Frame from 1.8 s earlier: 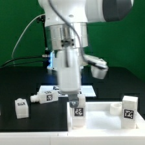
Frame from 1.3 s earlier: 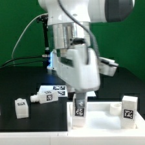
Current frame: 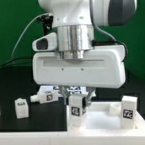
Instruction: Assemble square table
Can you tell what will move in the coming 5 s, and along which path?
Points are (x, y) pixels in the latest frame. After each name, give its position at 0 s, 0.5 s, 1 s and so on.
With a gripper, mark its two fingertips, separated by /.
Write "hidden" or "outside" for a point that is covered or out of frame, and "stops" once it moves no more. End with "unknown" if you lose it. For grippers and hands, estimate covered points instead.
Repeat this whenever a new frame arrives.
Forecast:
white table leg: (77, 111) (80, 111) (80, 112) (80, 112) (80, 112) (80, 112) (80, 112) (80, 112) (80, 112) (80, 113) (79, 113)
gripper: (72, 105)/(84, 106) (77, 105)/(81, 108) (79, 105)/(80, 109) (70, 105)/(87, 111) (66, 105)/(95, 105) (73, 105)/(85, 106) (78, 104)/(83, 107) (82, 104)/(83, 108) (74, 104)/(91, 108) (66, 107)/(95, 106) (72, 106)/(84, 107)

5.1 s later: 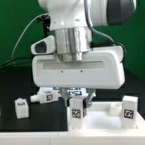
gripper: (72, 106)/(84, 107) (77, 105)/(80, 108) (75, 105)/(80, 109) (64, 105)/(87, 108) (66, 108)/(96, 106) (73, 107)/(86, 107) (72, 105)/(80, 108) (73, 104)/(77, 108) (77, 103)/(74, 108) (78, 103)/(73, 108) (93, 85)/(86, 93)

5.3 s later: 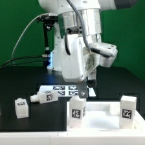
white table leg: (128, 113) (128, 113) (128, 113) (128, 113) (128, 113) (128, 113) (128, 113) (128, 113) (128, 113) (128, 113) (118, 104)
white square tabletop: (101, 119) (101, 119) (101, 119) (101, 119) (101, 119) (101, 119) (101, 119) (101, 119) (101, 119) (101, 119) (88, 114)
gripper: (91, 88)/(85, 96) (97, 85)/(94, 93) (97, 86)/(94, 94) (103, 84)/(103, 91) (99, 89)/(99, 95) (101, 93)/(101, 100) (94, 102)/(95, 110) (95, 104)/(95, 109) (95, 106)/(96, 107) (95, 106)/(95, 107) (73, 102)/(74, 102)

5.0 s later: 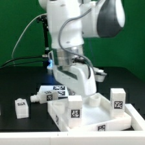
white table leg: (75, 112) (85, 111) (101, 106) (111, 101) (117, 98) (109, 94) (112, 94) (115, 93) (115, 94) stops
white table leg: (118, 104) (117, 100) (107, 95) (95, 89) (89, 88) (75, 88) (75, 90) (75, 92) (76, 93) (76, 93) (76, 94)
white square tabletop: (88, 114) (86, 113) (86, 112) (84, 112) (85, 111) (80, 110) (88, 111) (96, 113) (98, 114) (100, 115) (102, 117)
gripper: (73, 102)/(74, 102) (65, 103)/(67, 103) (58, 104)/(60, 104) (54, 110)/(56, 110) (63, 112)/(65, 111) (62, 112)/(63, 111) (74, 113)/(74, 112) (97, 117)/(97, 116) (96, 119)/(96, 118) (94, 122)/(93, 121) (107, 123)/(107, 122)

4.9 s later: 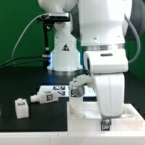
gripper: (105, 123)/(105, 122) (107, 127)/(107, 126) (104, 123)/(102, 115) (92, 117)/(102, 108) (55, 85)/(64, 81) (49, 86)/(58, 81) (30, 87)/(37, 81) (38, 91)/(45, 85) (48, 94)/(54, 87) (45, 96)/(46, 89) (43, 96)/(44, 88)

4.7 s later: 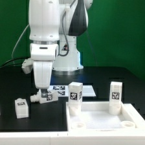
white table leg: (46, 97) (46, 97) (45, 96) (45, 95) (45, 95) (46, 93) (46, 94) (46, 94) (46, 94) (43, 93) (40, 92)
gripper: (44, 96)/(45, 88) (42, 96)/(43, 88) (43, 95)/(44, 90) (44, 92)/(44, 92) (45, 91)/(45, 90) (44, 97)/(45, 89) (44, 97)/(46, 89) (46, 100)/(49, 91) (46, 98)/(47, 94) (36, 96)/(41, 93) (37, 96)/(43, 93)

